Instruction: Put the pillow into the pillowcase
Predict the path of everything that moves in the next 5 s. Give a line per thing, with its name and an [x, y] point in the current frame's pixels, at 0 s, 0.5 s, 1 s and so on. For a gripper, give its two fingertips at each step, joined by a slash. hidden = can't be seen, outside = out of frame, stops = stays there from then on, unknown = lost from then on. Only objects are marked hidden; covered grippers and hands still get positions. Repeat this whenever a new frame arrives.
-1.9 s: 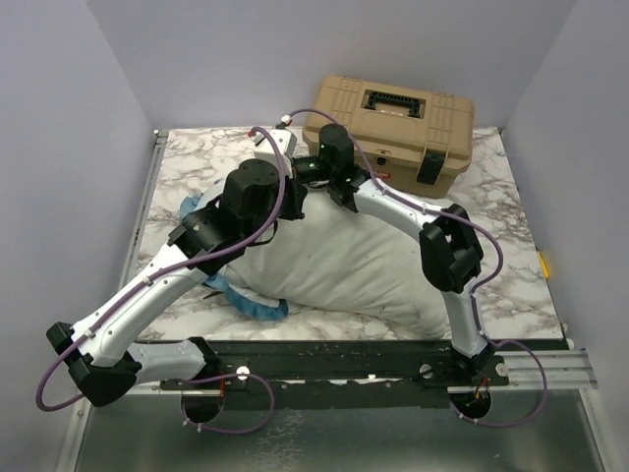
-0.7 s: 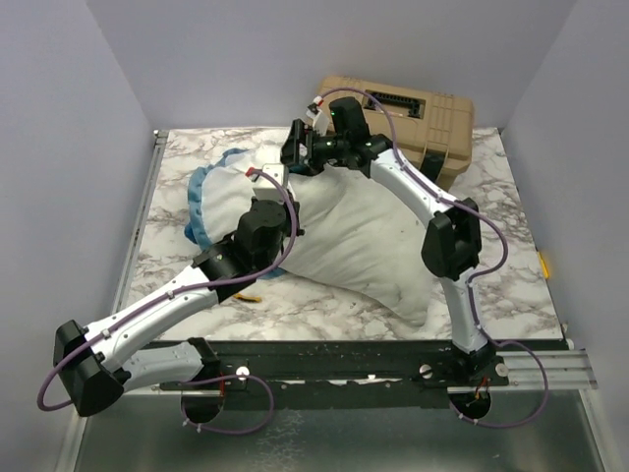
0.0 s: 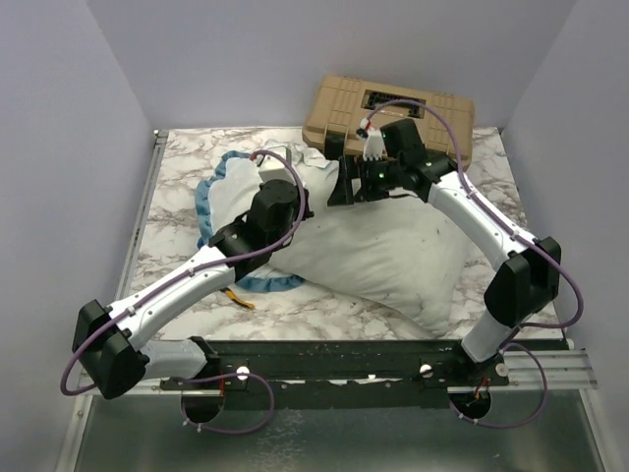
white pillow: [344, 236] [341, 235] [338, 234] [335, 234] [329, 237] [325, 239] [313, 252] [294, 278] [289, 280] stops
white pillowcase with blue trim: [258, 209] [257, 206] [256, 203] [253, 199] [241, 189] [238, 190] [236, 195] [228, 200] [224, 199] [222, 199] [219, 199]
robot's left gripper: [308, 192]/[308, 192] [279, 162]/[312, 156] [227, 262]/[260, 249] [264, 273]/[265, 272] [298, 257]/[298, 257] [309, 238]/[329, 236] [242, 221]/[273, 207] [250, 219]/[270, 209] [240, 226]/[252, 217] [236, 227]/[249, 216] [232, 192]/[252, 178]
robot's right gripper: [328, 203]/[352, 200] [308, 215]/[326, 211] [334, 228]/[361, 222] [343, 245]/[351, 244] [310, 221]/[310, 221] [312, 218]/[326, 219] [350, 204]/[371, 208] [310, 264]/[327, 263] [304, 178]/[323, 179] [278, 158]/[285, 161] [252, 191]/[253, 192]

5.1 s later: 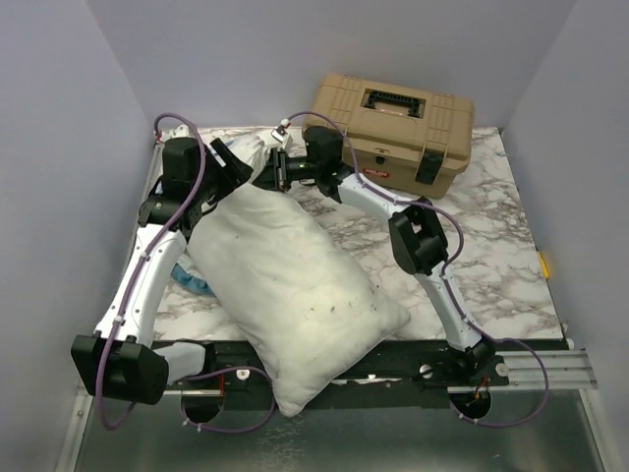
white pillow: [288, 281] [288, 281] [288, 281] [287, 281] [278, 299] [278, 299] [279, 298] [290, 300] [295, 299] [296, 293] [300, 288]
white pillowcase with blue trim: [218, 199] [212, 201] [211, 202] [208, 201] [192, 230] [190, 232] [193, 226] [209, 221] [234, 207] [240, 200] [246, 199]
robot's left gripper: [231, 183]/[251, 169] [241, 224]/[244, 221] [233, 226]/[233, 226] [223, 205]/[239, 194] [228, 161]/[253, 159] [206, 184]/[226, 185] [236, 154]/[236, 154] [267, 154]/[267, 154] [274, 134]/[274, 134] [292, 137]/[292, 137] [278, 178]/[278, 178]
robot's right gripper: [247, 193]/[249, 194] [258, 188]/[269, 191] [268, 165]/[281, 168] [257, 196]/[257, 196] [238, 221]/[238, 221] [240, 220]/[240, 220] [238, 210]/[238, 210] [249, 185]/[249, 185] [246, 176]/[246, 176] [248, 165]/[248, 165] [265, 155]/[265, 159]

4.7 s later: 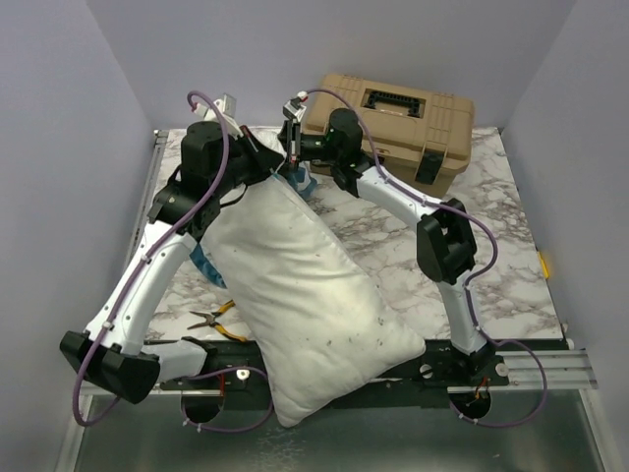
white pillow: [297, 291] [303, 287] [310, 287] [313, 286] [304, 291] [300, 290] [282, 284] [260, 278] [256, 278] [267, 278] [284, 276]
white pillowcase with blue trim: [243, 198] [247, 199] [250, 199] [253, 200] [238, 203] [235, 203] [224, 200] [216, 197] [213, 196] [225, 197] [267, 195]
robot's left gripper: [285, 157]/[285, 157] [275, 193]/[279, 192] [264, 204]/[272, 201] [250, 215]/[279, 206] [281, 251]/[309, 242] [299, 255]/[299, 255] [251, 254]/[251, 254] [219, 268]/[219, 268] [213, 272]/[213, 272] [229, 257]/[229, 257] [255, 239]/[255, 239]
robot's right gripper: [252, 164]/[252, 164] [267, 161]/[269, 172] [301, 167]/[314, 174] [315, 220]/[331, 226] [286, 217]/[294, 229] [292, 208]/[303, 223] [305, 171]/[322, 176] [274, 184]/[290, 188] [244, 195]/[247, 195] [282, 191]/[282, 191] [326, 205]/[326, 205]

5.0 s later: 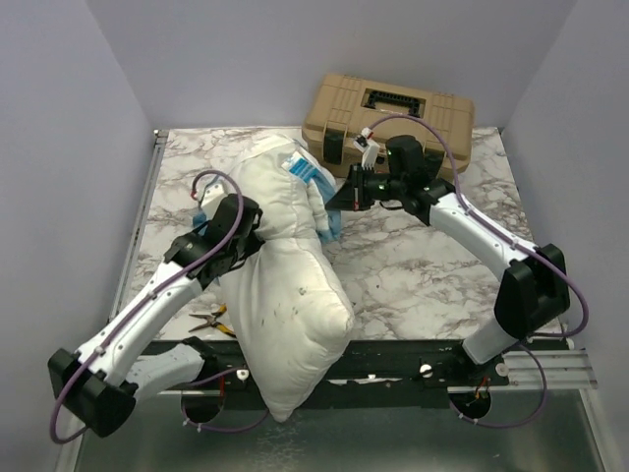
white pillow: [284, 276] [288, 265] [299, 261] [299, 261] [303, 266] [314, 283] [314, 284] [317, 283] [326, 289] stops
white pillowcase with blue trim: [267, 195] [294, 198] [298, 191] [298, 191] [300, 194] [302, 201] [299, 199] [307, 199] [314, 199] stops
robot's left gripper: [256, 239]/[256, 239] [277, 223]/[277, 223] [283, 226]/[283, 226] [284, 226]/[284, 226] [292, 197]/[301, 195] [354, 161]/[356, 161] [302, 189]/[302, 189] [326, 180]/[326, 180] [350, 212]/[350, 212] stops
robot's right gripper: [327, 206]/[327, 206] [353, 245]/[355, 243] [351, 194]/[372, 190] [348, 172]/[366, 171] [354, 187]/[354, 187] [350, 192]/[350, 192] [353, 188]/[353, 188] [357, 213]/[357, 213] [365, 207]/[372, 207] [375, 185]/[392, 184] [369, 196]/[383, 195]

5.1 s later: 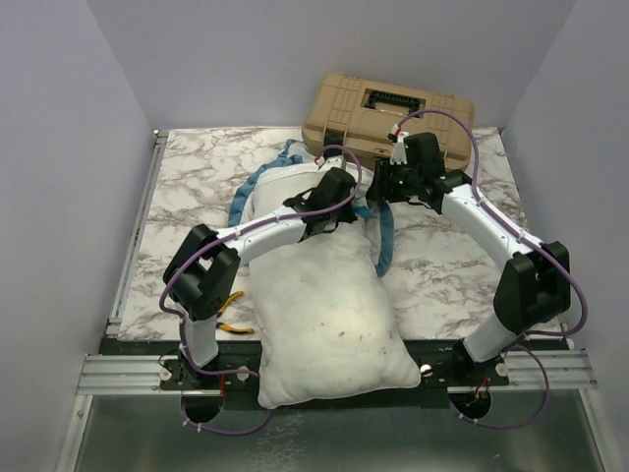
white pillow: [326, 291] [326, 291] [323, 292] [320, 294] [325, 290] [332, 285] [336, 285] stops
white pillowcase with blue trim: [313, 200] [310, 198] [309, 198] [308, 199] [316, 198] [327, 197] stops
robot's left gripper: [351, 214]/[351, 214] [346, 210]/[346, 210] [339, 204]/[342, 203] [322, 224]/[335, 217] [320, 220]/[321, 219] [344, 177]/[344, 177] [325, 214]/[339, 207] [293, 245]/[311, 236] [296, 242]/[311, 235] [336, 200]/[337, 200] [346, 208]/[346, 208]
robot's right gripper: [368, 196]/[379, 195] [376, 182]/[376, 182] [358, 202]/[358, 202] [354, 206]/[354, 206] [352, 210]/[352, 210] [362, 221]/[362, 221] [372, 208]/[395, 203] [329, 183]/[356, 171] [342, 168]/[358, 160] [345, 158]/[347, 157] [351, 174]/[355, 173]

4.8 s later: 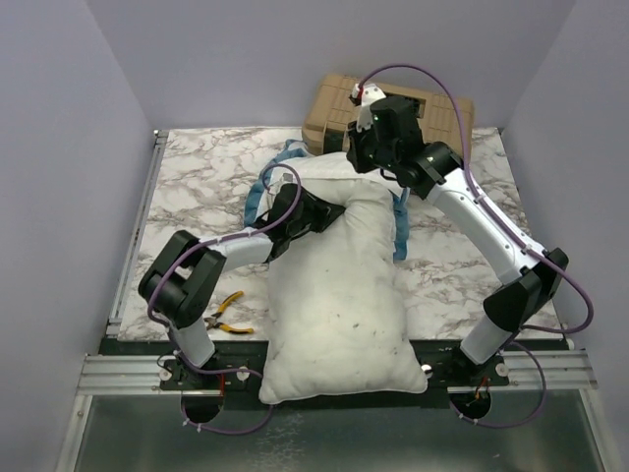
white pillowcase with blue trim: [327, 192] [327, 192] [327, 192] [327, 192] [327, 192] [327, 192] [327, 192] [327, 192] [329, 190] [339, 186] [354, 182]
robot's left gripper: [342, 207]/[342, 207] [347, 208]/[347, 208] [349, 209]/[349, 209] [350, 210]/[350, 210] [350, 204]/[350, 204] [345, 207]/[345, 207] [347, 210]/[347, 210] [350, 212]/[350, 212] [351, 210]/[351, 210] [346, 201]/[346, 201] [388, 179]/[388, 179]
robot's right gripper: [348, 156]/[350, 155] [342, 187]/[367, 176] [344, 176]/[370, 164] [350, 157]/[350, 157] [351, 175]/[351, 175] [348, 205]/[374, 193] [348, 182]/[377, 167] [339, 156]/[360, 146] [345, 157]/[345, 157] [355, 183]/[355, 183] [367, 204]/[367, 204]

